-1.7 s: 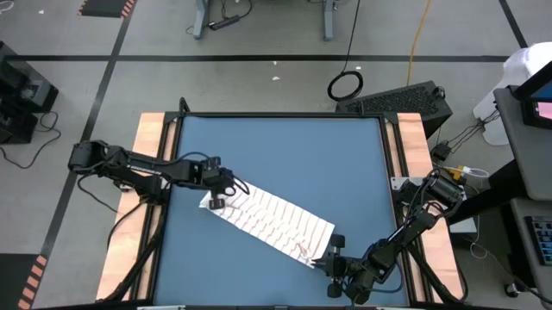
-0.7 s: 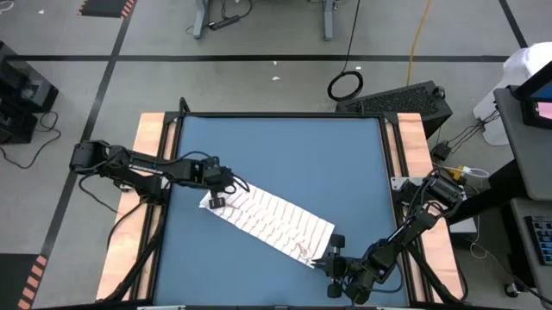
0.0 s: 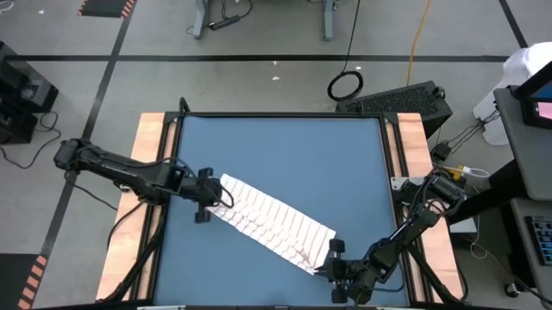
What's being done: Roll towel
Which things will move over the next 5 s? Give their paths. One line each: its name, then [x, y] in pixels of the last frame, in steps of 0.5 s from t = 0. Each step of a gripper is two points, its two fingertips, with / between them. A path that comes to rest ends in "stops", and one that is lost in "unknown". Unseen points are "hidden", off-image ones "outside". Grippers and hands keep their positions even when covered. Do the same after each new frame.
robot's left gripper: [222, 200]/[222, 201] [209, 213]/[209, 214] [205, 209]/[205, 215] [203, 212]/[205, 220] [208, 218]/[209, 227] [211, 222]/[212, 231] [206, 219]/[208, 228] [211, 219]/[212, 228] [208, 214]/[209, 224] [211, 215]/[211, 217] [210, 207]/[211, 208]
robot's right gripper: [315, 272]/[315, 271] [320, 275]/[320, 275] [320, 275]/[320, 275] [320, 274]/[320, 274] [319, 274]/[319, 273] [319, 274]/[319, 273] [318, 271]/[318, 270] [318, 271]/[318, 270] [319, 271]/[319, 271] [318, 271]/[318, 270] [325, 258]/[325, 257]

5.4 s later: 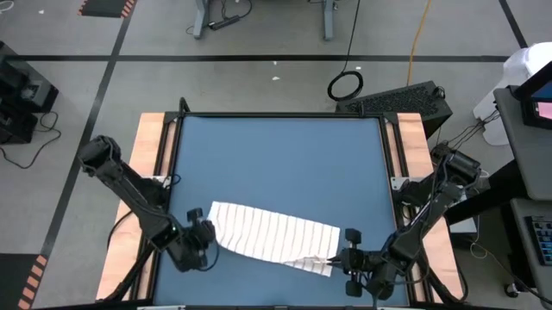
white striped towel: [273, 237] [273, 238] [272, 237] [272, 232] [279, 201] [280, 196] stops
robot's left gripper: [215, 238]/[216, 240] [215, 238]/[216, 247] [213, 243]/[213, 244] [219, 198]/[219, 198] [229, 156]/[229, 156] [226, 167]/[226, 168] [225, 181]/[225, 182] [227, 176]/[228, 177] [235, 139]/[236, 140] [231, 155]/[231, 156] [227, 171]/[227, 172]
robot's right gripper: [328, 262]/[328, 262] [334, 251]/[334, 251] [333, 250]/[333, 249] [340, 210]/[340, 209] [350, 182]/[350, 182] [339, 207]/[340, 206] [338, 221]/[338, 220] [336, 217]/[336, 216] [351, 174]/[352, 174] [343, 188]/[344, 187] [340, 200]/[340, 200]

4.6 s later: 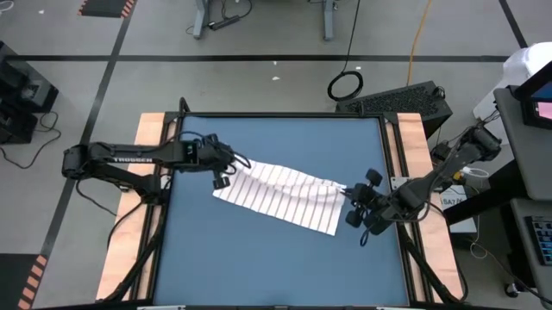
robot's left gripper: [230, 159]/[231, 160] [227, 174]/[228, 175] [225, 175]/[225, 176] [226, 180]/[226, 181] [223, 183]/[223, 189] [238, 182]/[239, 191] [228, 191]/[229, 195] [236, 188]/[236, 191] [227, 189]/[228, 192] [250, 191]/[250, 194] [234, 197]/[235, 201]
robot's right gripper: [342, 191]/[342, 190] [340, 203]/[340, 202] [337, 210]/[337, 209] [336, 216]/[337, 214] [335, 224]/[336, 220] [328, 211]/[329, 209] [320, 220]/[320, 220] [316, 227]/[316, 227] [303, 215]/[303, 215] [294, 221]/[294, 221] [289, 221]/[289, 221]

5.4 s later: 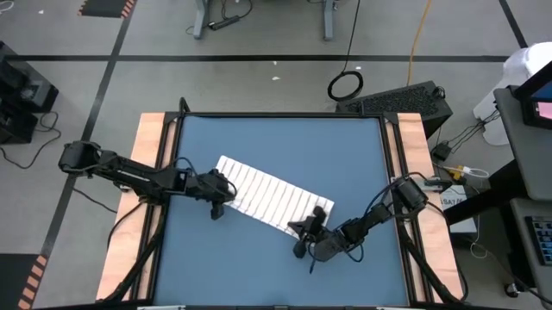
robot's left gripper: [235, 196]/[235, 199] [224, 192]/[225, 195] [227, 199]/[228, 202] [211, 195]/[213, 197] [218, 190]/[220, 193] [220, 177]/[222, 179] [226, 161]/[228, 163] [241, 169]/[242, 172] [252, 217]/[252, 221] [249, 217]/[250, 221] [246, 201]/[248, 204]
robot's right gripper: [288, 225]/[288, 225] [286, 229]/[286, 229] [290, 229]/[290, 229] [295, 220]/[295, 220] [295, 227]/[295, 227] [292, 230]/[292, 230] [303, 219]/[303, 219] [298, 229]/[298, 229] [302, 233]/[302, 233] [300, 231]/[300, 231] [298, 246]/[298, 246]

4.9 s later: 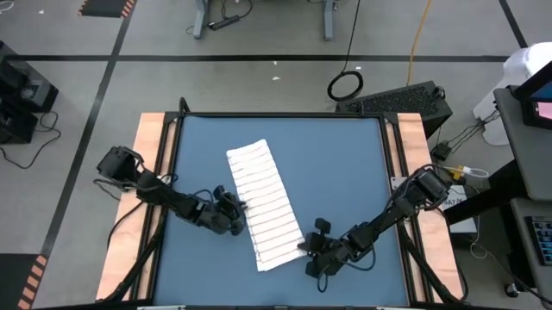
robot's left gripper: [247, 204]/[249, 207] [246, 191]/[248, 194] [247, 208]/[248, 211] [245, 202]/[246, 204] [250, 192]/[251, 194] [250, 189]/[250, 190] [250, 181]/[250, 182] [258, 186]/[258, 186] [251, 234]/[250, 238] [247, 258]/[241, 275] [257, 266]/[254, 283]
robot's right gripper: [298, 245]/[298, 245] [295, 244]/[295, 244] [287, 243]/[287, 243] [286, 247]/[286, 247] [280, 253]/[280, 253] [276, 218]/[276, 218] [281, 215]/[281, 215] [279, 219]/[279, 219] [293, 261]/[293, 259] [287, 275]/[287, 263] [286, 273]/[287, 260]

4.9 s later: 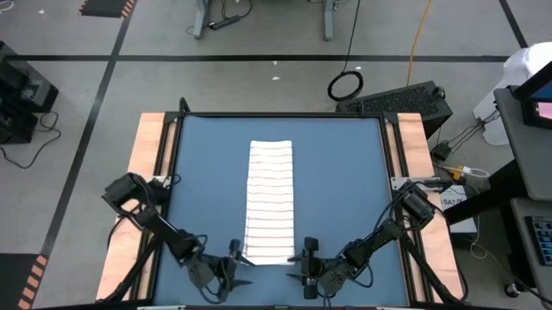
robot's left gripper: [257, 267]/[252, 284] [257, 259]/[254, 275] [254, 260]/[253, 272] [255, 262]/[255, 263] [254, 261]/[254, 262] [255, 259]/[255, 261] [255, 261]/[253, 272] [264, 246]/[265, 267] [275, 251]/[275, 272] [273, 256]/[273, 258] [276, 261]/[276, 262]
robot's right gripper: [286, 273]/[287, 260] [285, 273]/[285, 261] [286, 275]/[286, 263] [290, 275]/[290, 263] [285, 270]/[285, 258] [284, 262]/[285, 261] [282, 258]/[282, 258] [277, 253]/[277, 252] [277, 253]/[277, 252] [277, 255]/[278, 254] [292, 266]/[292, 252]

